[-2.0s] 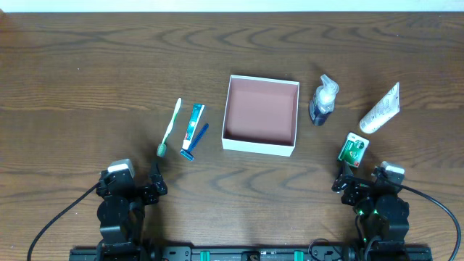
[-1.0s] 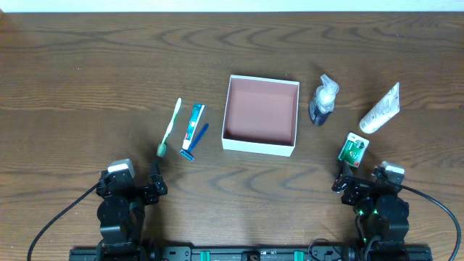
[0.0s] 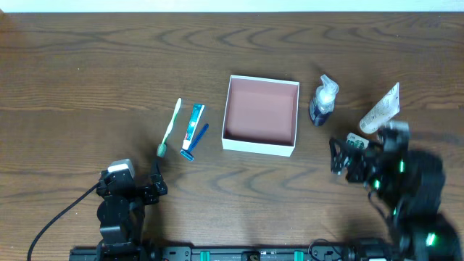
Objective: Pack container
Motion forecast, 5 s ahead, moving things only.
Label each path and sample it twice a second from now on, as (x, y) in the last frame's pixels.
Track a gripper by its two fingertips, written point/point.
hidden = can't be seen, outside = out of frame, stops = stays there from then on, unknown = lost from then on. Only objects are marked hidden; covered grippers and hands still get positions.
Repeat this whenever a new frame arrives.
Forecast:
clear pump bottle: (323, 102) (324, 102) (324, 102) (324, 102) (323, 102) (323, 98) (324, 80) (275, 92) (250, 98) (246, 101) (246, 101)
robot's right gripper: (330, 135)/(367, 139) (318, 83)/(354, 87) (319, 93)/(347, 95) (315, 95)/(338, 96) (317, 95)/(335, 96) (321, 95)/(333, 96) (330, 74)/(344, 75) (270, 82)/(284, 83) (246, 91)/(257, 92) (246, 100)/(274, 100) (335, 77)/(379, 87)

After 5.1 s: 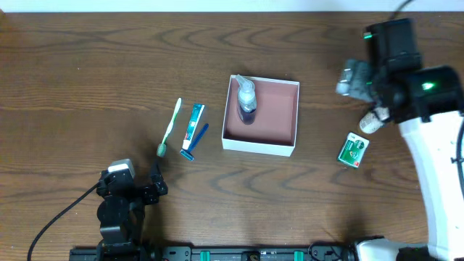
white lotion tube: (381, 111) (381, 111) (381, 112) (345, 103) (309, 94) (286, 88) (271, 85) stops
robot's right gripper: (358, 77)/(401, 90) (378, 87)/(412, 101) (395, 100)/(395, 100) (388, 88)/(388, 88) (315, 77)/(315, 77) (282, 78)/(282, 78) (267, 79)/(299, 81) (340, 88)/(382, 98) (348, 133)/(381, 149) (341, 150)/(367, 167) (349, 151)/(365, 163)

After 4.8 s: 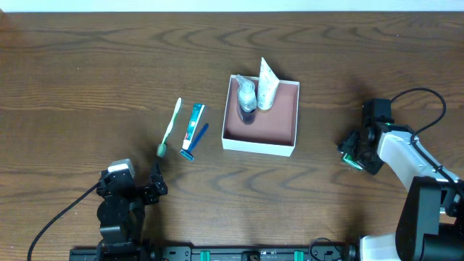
green soap packet: (358, 152) (358, 139) (357, 131) (281, 130) stops
robot's left gripper: (117, 168)/(154, 162) (117, 168)/(154, 162) (117, 168)/(154, 162) (117, 168)/(154, 162) (117, 168)/(154, 162) (117, 168)/(154, 162) (117, 168)/(153, 161) (121, 171)/(156, 162) (124, 129)/(160, 125) (145, 130)/(174, 132) (163, 130)/(180, 136)
robot's right gripper: (348, 150)/(367, 165) (351, 156)/(366, 167) (317, 115)/(336, 120) (267, 125)/(284, 127) (264, 123)/(291, 129) (299, 109)/(335, 120) (374, 107)/(409, 132) stops

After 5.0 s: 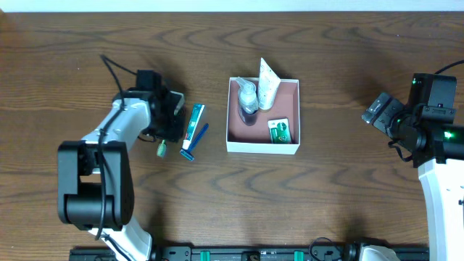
green and white toothbrush: (170, 128) (170, 128) (170, 128) (170, 131) (167, 113) (237, 117) (269, 122) (265, 126) (261, 128) stops
robot's left gripper: (163, 130)/(180, 136) (161, 128)/(175, 134) (166, 129)/(173, 132) (170, 131)/(171, 131) (161, 109)/(162, 109) (229, 122)/(229, 123) (261, 118)/(262, 119) (247, 113)/(252, 131) (170, 100)/(193, 112) (171, 121)/(192, 129) (181, 126)/(194, 131)

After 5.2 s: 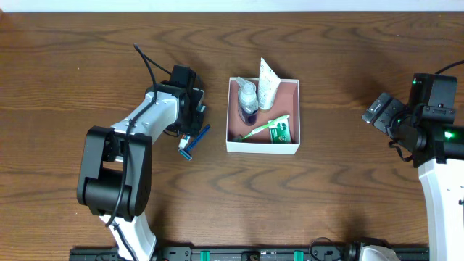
small teal toothpaste tube: (191, 127) (189, 122) (200, 107) (255, 117) hidden (257, 126) stops
robot's left gripper: (183, 127)/(193, 131) (182, 124)/(187, 126) (188, 111)/(191, 113) (255, 122)/(257, 125) (259, 117)/(265, 134) (187, 108)/(206, 122) (176, 129)/(194, 137) (185, 134)/(200, 140) (186, 141)/(199, 146) (191, 145)/(192, 146) (185, 123)/(186, 124)

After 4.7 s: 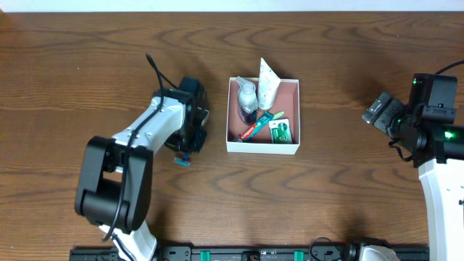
blue disposable razor: (188, 148) hidden hidden (268, 132) stops
robot's left gripper: (186, 149)/(187, 150) (198, 121)/(199, 122) (261, 117)/(261, 118) (259, 109)/(267, 135) (169, 90)/(204, 115) (110, 99)/(154, 107) (111, 101)/(154, 109) (94, 139)/(138, 136) (111, 168)/(150, 163) (118, 171)/(156, 168) (119, 171)/(156, 168)

